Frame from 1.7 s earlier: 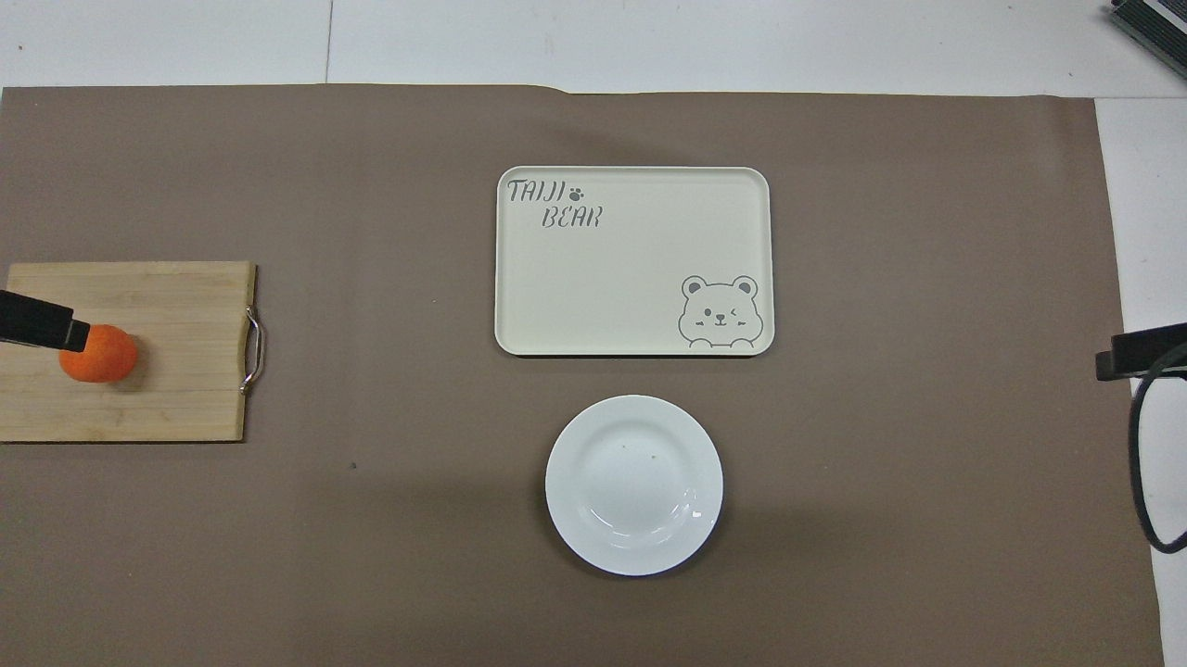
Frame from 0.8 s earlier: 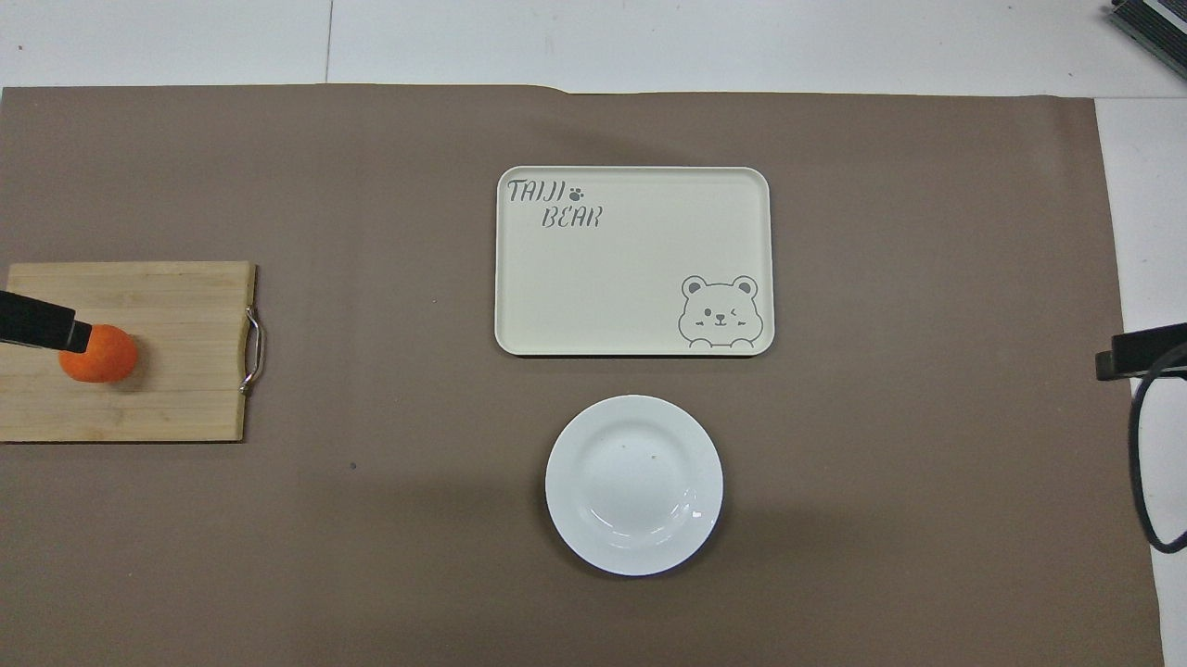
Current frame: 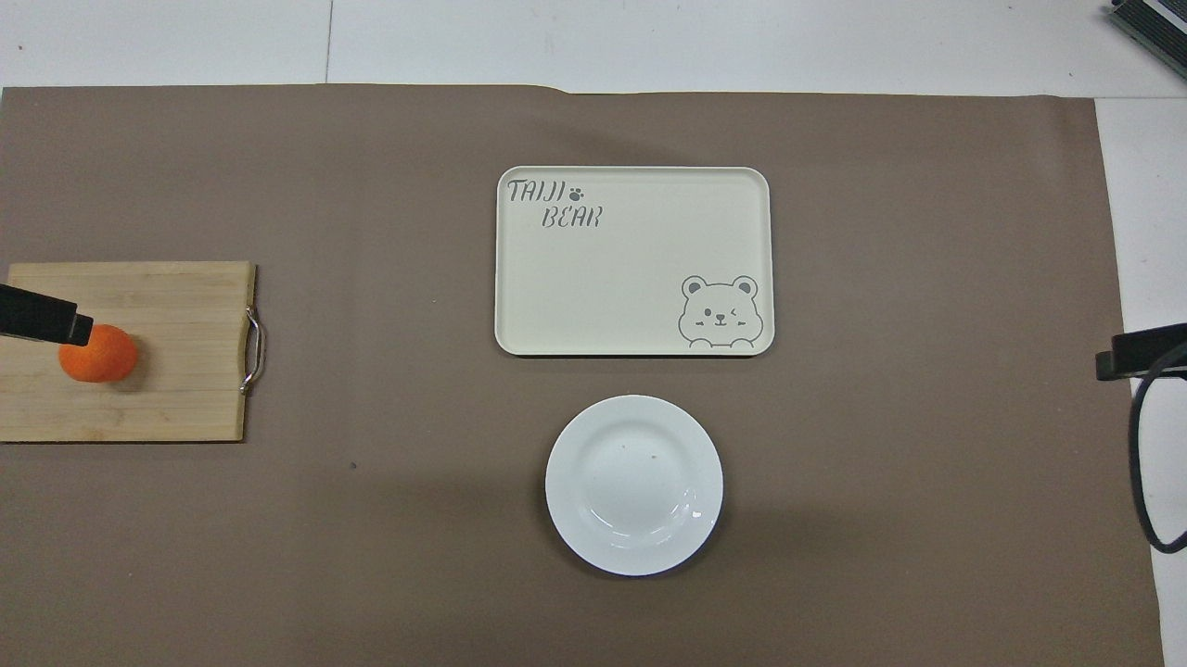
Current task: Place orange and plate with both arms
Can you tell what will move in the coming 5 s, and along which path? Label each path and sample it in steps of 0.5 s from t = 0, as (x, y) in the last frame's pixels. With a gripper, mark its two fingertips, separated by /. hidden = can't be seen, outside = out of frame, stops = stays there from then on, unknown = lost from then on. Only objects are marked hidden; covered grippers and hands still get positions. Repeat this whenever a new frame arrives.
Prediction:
orange: (98, 354) (98, 354) (98, 354) (98, 354) (92, 352) (121, 337) (282, 336) (487, 401) hidden hidden (636, 480)
robot's left gripper: (72, 327)/outside outside (33, 237)/outside (101, 318)/(32, 306) (116, 353)/(53, 345) (122, 332)/(64, 319) (306, 331)/(251, 310) (523, 397)/(464, 382) (642, 460)/(585, 445) (663, 482)/(605, 467) (624, 442)/(550, 429)

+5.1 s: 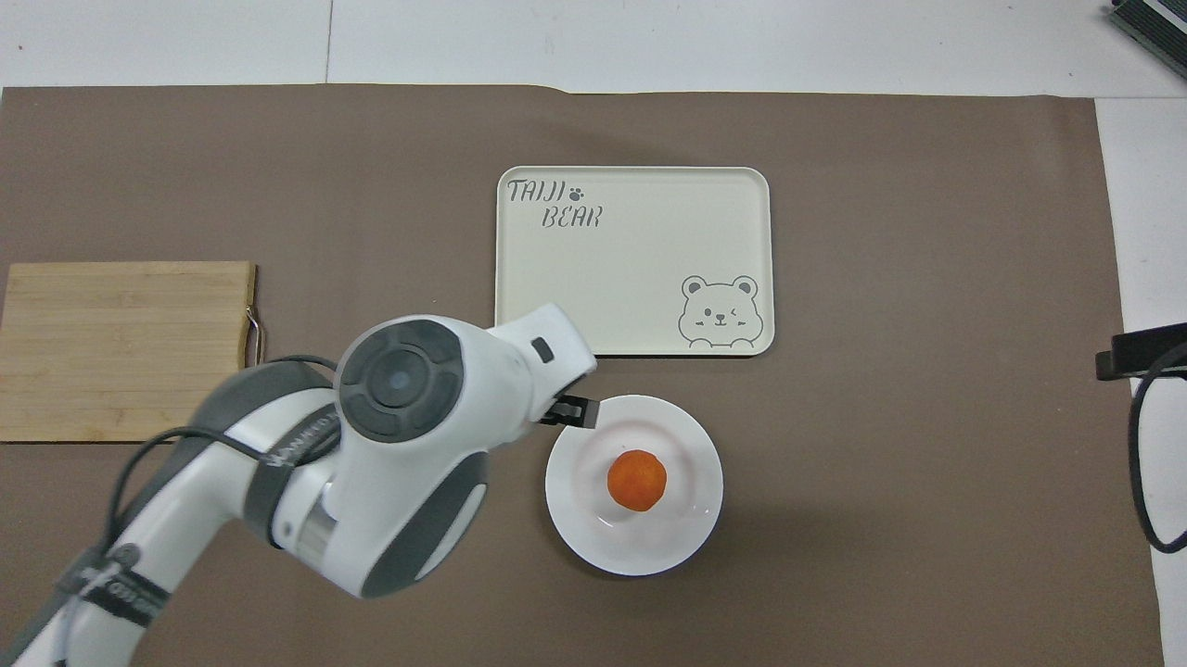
robot's left gripper: (577, 411)/(500, 397) (346, 320)/(256, 296) (87, 282)/outside outside outside stops
robot's right gripper: outside/(1109, 367) outside/(1109, 367) outside/(1109, 367) outside/(1109, 367) outside/(1109, 367) outside/(1109, 367) (1166, 379)/(1059, 375) (992, 378)/(916, 372) (839, 371)/(784, 364) (754, 417)/(707, 410) (725, 450)/(686, 443)

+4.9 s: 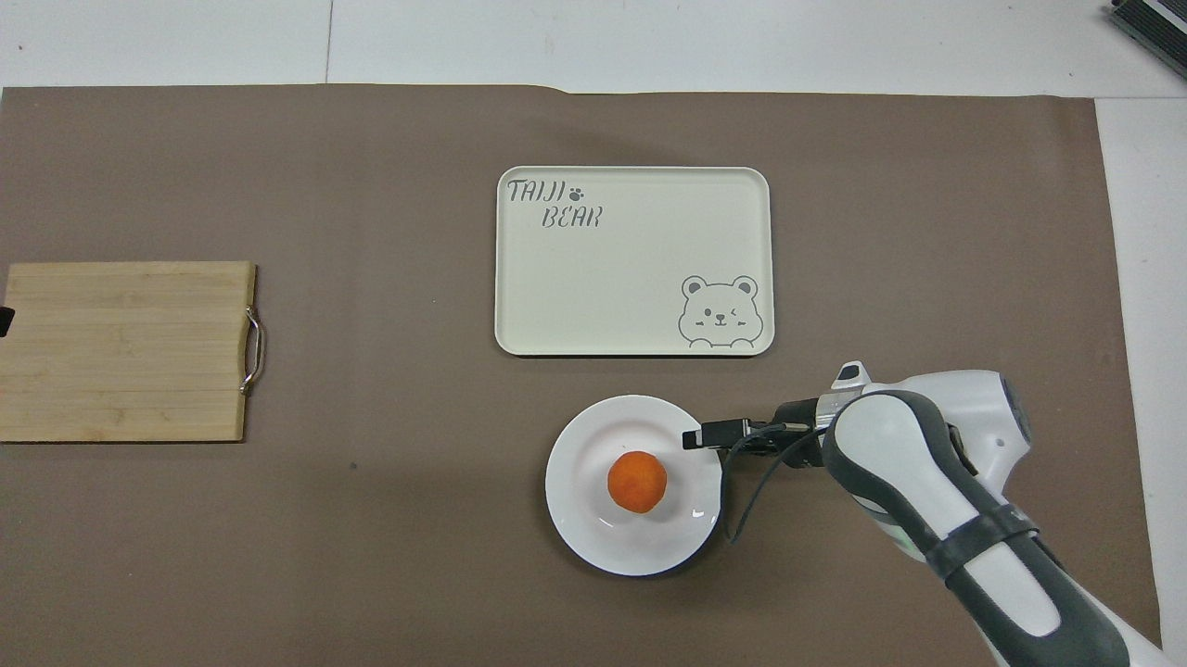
orange: (636, 480) (636, 480) (636, 480) (630, 478) (626, 477) (622, 473) (615, 462) (590, 464) (603, 405) (612, 309) (633, 216)
white round plate: (634, 485) (634, 485) (634, 485) (628, 484) (625, 481) (623, 476) (621, 469) (628, 456) (642, 416) (650, 333) (651, 251)
robot's right gripper: (727, 446)/(687, 440) (725, 467)/(686, 459) (718, 483)/(680, 476) (703, 497)/(686, 493) (695, 494)/(692, 493) (695, 481)/(693, 481) (694, 465)/(691, 466) (699, 452)/(697, 452) (728, 426)/(727, 426) (729, 341)/(728, 340) (726, 257)/(725, 255)

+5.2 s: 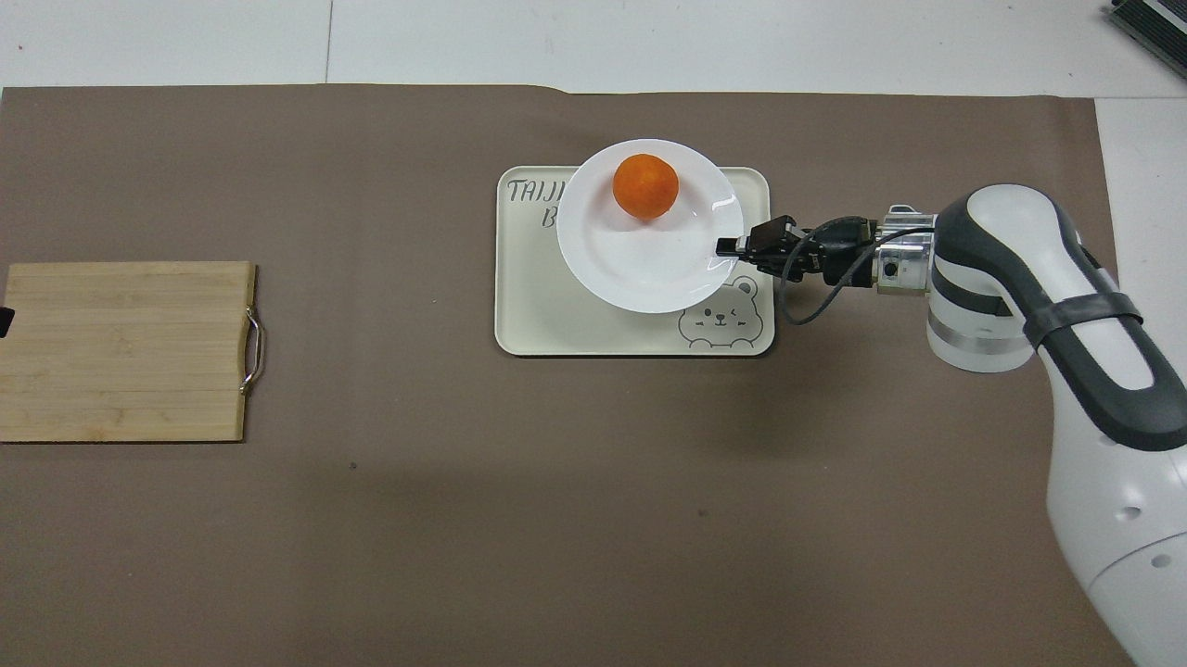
orange: (645, 185) (652, 197) (642, 206) (642, 217) stops
white round plate: (651, 226) (636, 233) (634, 245) (634, 254) stops
robot's right gripper: (720, 250)/(719, 248) (704, 254)/(702, 253) (700, 265)/(699, 264) (700, 271)/(698, 270) (703, 274)/(690, 264) (751, 263)/(715, 251) (798, 260)/(750, 259) (866, 274)/(801, 274) (937, 295)/(860, 291) (1055, 323)/(966, 313) (1174, 352)/(1071, 335)

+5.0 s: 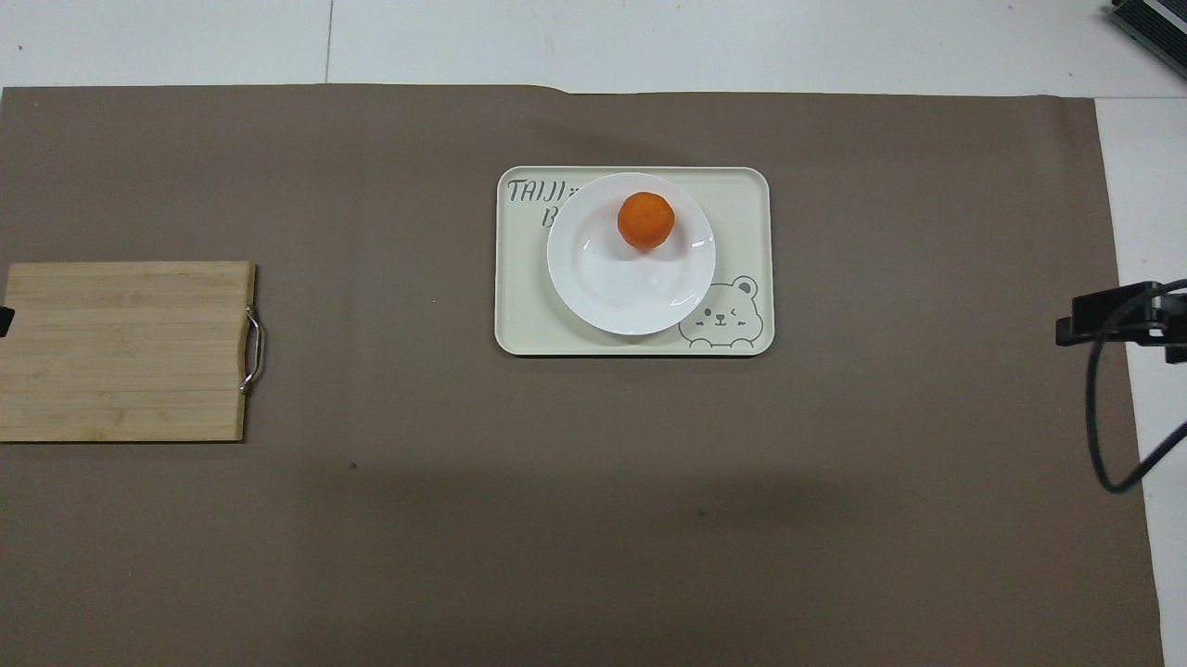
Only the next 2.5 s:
robot's right gripper: (1170, 350)/(1067, 333) outside/(1115, 358) outside/(1088, 348) stops

